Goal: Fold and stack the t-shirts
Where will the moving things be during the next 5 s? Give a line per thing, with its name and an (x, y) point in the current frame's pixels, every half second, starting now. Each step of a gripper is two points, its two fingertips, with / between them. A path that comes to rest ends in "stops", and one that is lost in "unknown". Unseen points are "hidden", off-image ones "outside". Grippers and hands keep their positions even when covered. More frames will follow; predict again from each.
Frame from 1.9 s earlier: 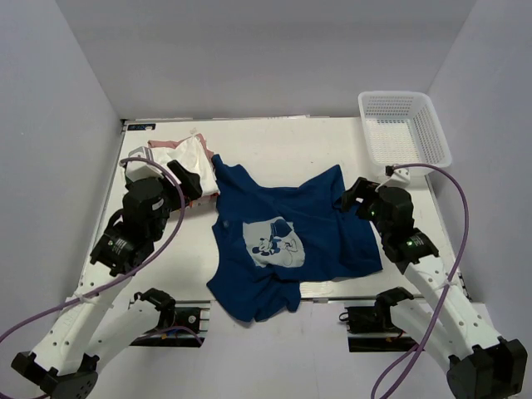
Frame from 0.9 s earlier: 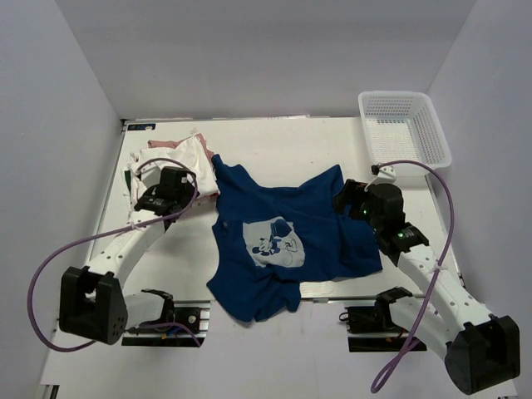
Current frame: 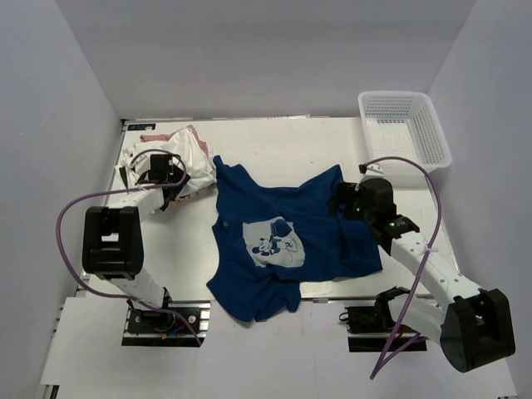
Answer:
navy blue Mickey Mouse t-shirt: (283, 238) (283, 238) (283, 238) (283, 238) (283, 236) (282, 234) (281, 231) (278, 219) (275, 213) (270, 223) (268, 223)
stack of folded shirts, white on top: (165, 165) (163, 145) (161, 139) stops
robot's left gripper: (166, 201)/(182, 180) (154, 172)/(173, 159) (151, 164)/(171, 154) (149, 174)/(171, 160) (192, 178)/(213, 167) (216, 177)/(237, 170) (223, 172)/(223, 172) (174, 119)/(174, 119) (57, 140)/(57, 140) (184, 136)/(208, 129) (201, 183)/(225, 177)
robot's right gripper: (329, 202)/(353, 203) (326, 200)/(350, 202) (324, 198)/(348, 200) (325, 194)/(349, 195) (331, 193)/(355, 197) (332, 194)/(352, 199) (342, 191)/(342, 191) (377, 150)/(377, 150) (433, 170)/(433, 170) (348, 180)/(358, 181) (329, 212)/(354, 214)

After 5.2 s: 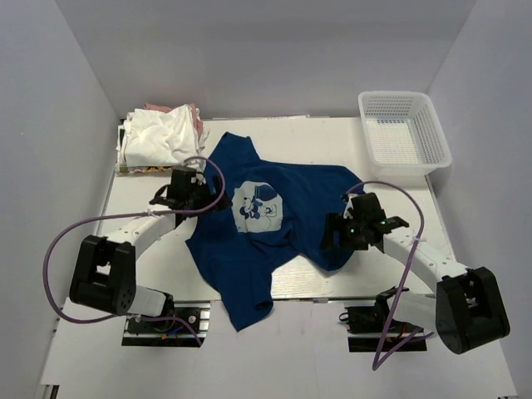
navy blue Mickey Mouse t-shirt: (268, 221) (268, 221) (265, 217) (257, 214) (256, 205) (255, 203) (255, 203) (255, 203) (255, 203) (259, 198) (268, 182)
robot's left gripper: (208, 210)/(232, 204) (210, 226)/(233, 219) (204, 227)/(227, 217) (193, 223)/(216, 212) (191, 212)/(216, 203) (191, 206)/(216, 199) (184, 205)/(210, 195) (198, 272)/(223, 260) (217, 272)/(221, 270) (220, 265)/(220, 265) (208, 196)/(208, 196)
robot's right gripper: (321, 246)/(344, 246) (319, 261)/(319, 261) (331, 205)/(331, 205) (344, 189)/(344, 189) (332, 152)/(332, 152) (325, 154)/(325, 154) (318, 150)/(330, 150) (329, 176)/(343, 176) (333, 185)/(348, 184) (336, 185)/(336, 185) (349, 161)/(349, 161)

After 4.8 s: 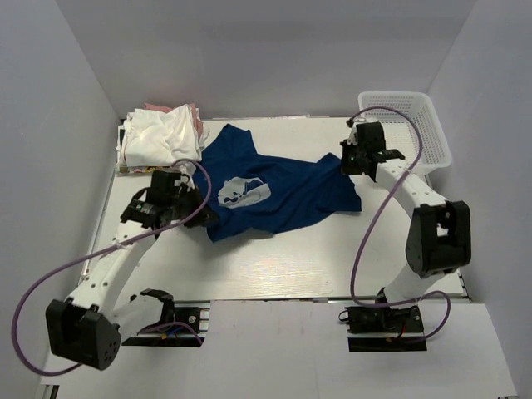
navy blue Mickey Mouse t-shirt: (268, 188) (270, 170) (267, 199) (264, 229) (256, 263) (256, 263) (256, 262) (255, 260) stops
robot's left gripper: (218, 219)/(218, 219) (157, 154)/(157, 154) (56, 141)/(56, 141) (106, 111)/(106, 111) (175, 187)/(201, 176) (188, 203)/(214, 193) (206, 211)/(217, 208) (211, 199)/(211, 199) (211, 145)/(235, 144) (204, 165)/(230, 165) (216, 185)/(233, 184)
robot's right gripper: (343, 168)/(343, 168) (374, 138)/(374, 138) (477, 117)/(477, 117) (432, 111)/(432, 111) (346, 184)/(362, 183) (330, 191)/(354, 192) (318, 225)/(339, 226) stops

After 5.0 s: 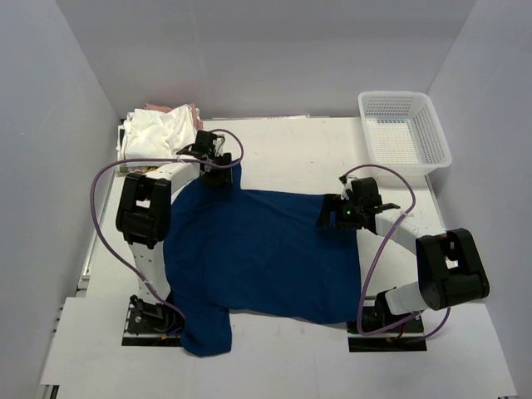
navy blue Mickey Mouse t-shirt: (254, 257) (255, 254) (255, 253) (255, 253) (255, 253) (269, 218) (272, 199) (273, 197) (273, 197) (273, 197) (270, 202)
robot's left gripper: (216, 185)/(233, 184) (219, 170)/(232, 167) (215, 137)/(237, 127) (215, 190)/(239, 184) (209, 204)/(234, 198) (223, 175)/(246, 169) (228, 159)/(251, 156) (201, 206)/(225, 196) (205, 277)/(221, 265) (215, 285)/(215, 285) (214, 293)/(214, 293)
robot's right gripper: (318, 224)/(339, 224) (318, 223)/(340, 224) (320, 222)/(342, 223) (322, 220)/(345, 220) (324, 215)/(348, 216) (325, 171)/(348, 173) (328, 161)/(350, 162) (332, 168)/(356, 170) (337, 180)/(361, 186) (351, 205)/(374, 216) (350, 247)/(372, 261)

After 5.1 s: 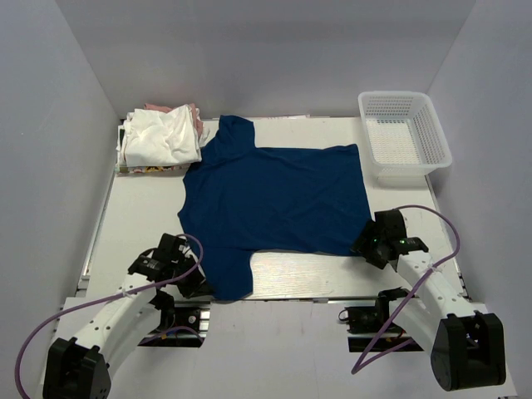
navy blue Mickey Mouse t-shirt: (269, 204) (270, 203) (272, 198) (273, 188) (272, 182) (271, 181) (271, 181) (267, 204) (262, 233) stops
robot's left gripper: (214, 292)/(214, 292) (220, 281)/(220, 281) (230, 251)/(230, 251) (229, 200)/(229, 200) (219, 180)/(219, 180) (207, 166)/(228, 155) (215, 198)/(235, 189) (204, 231)/(225, 218) (188, 227)/(210, 211) (185, 171)/(207, 160) (199, 173)/(207, 170)
robot's right gripper: (352, 248)/(367, 258) (358, 246)/(362, 248) (359, 238)/(359, 238) (356, 210)/(356, 210) (356, 189)/(356, 189) (336, 180)/(360, 187) (323, 193)/(345, 199) (326, 221)/(349, 227) (330, 219)/(354, 225) (325, 185)/(349, 191) (327, 174)/(351, 180)

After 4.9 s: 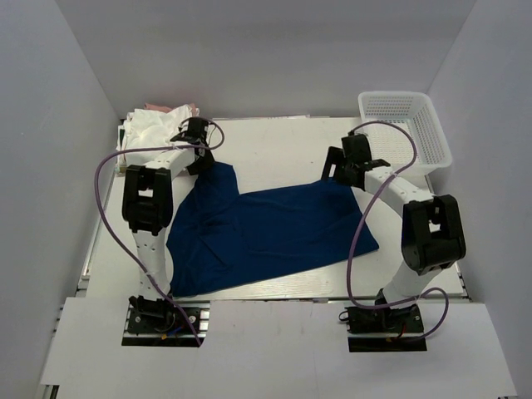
navy blue Mickey Mouse t-shirt: (262, 233) (262, 233) (262, 233) (262, 235) (266, 241) (267, 246) (267, 248) (267, 248) (274, 228) (282, 206) (275, 208)
robot's left gripper: (197, 172)/(209, 167) (203, 172)/(204, 172) (203, 166)/(203, 166) (203, 188)/(204, 188) (207, 239)/(207, 238) (207, 270)/(208, 270) (197, 279)/(219, 262) (202, 243)/(223, 227) (226, 198)/(245, 185) (272, 137)/(287, 128) (274, 133)/(287, 124)
robot's right gripper: (326, 175)/(350, 181) (322, 168)/(345, 172) (336, 176)/(342, 177) (342, 181)/(342, 181) (348, 187)/(348, 187) (353, 197)/(353, 197) (350, 199)/(375, 208) (316, 195)/(340, 198) (315, 222)/(337, 225) (288, 273)/(307, 265) (283, 285)/(299, 270)

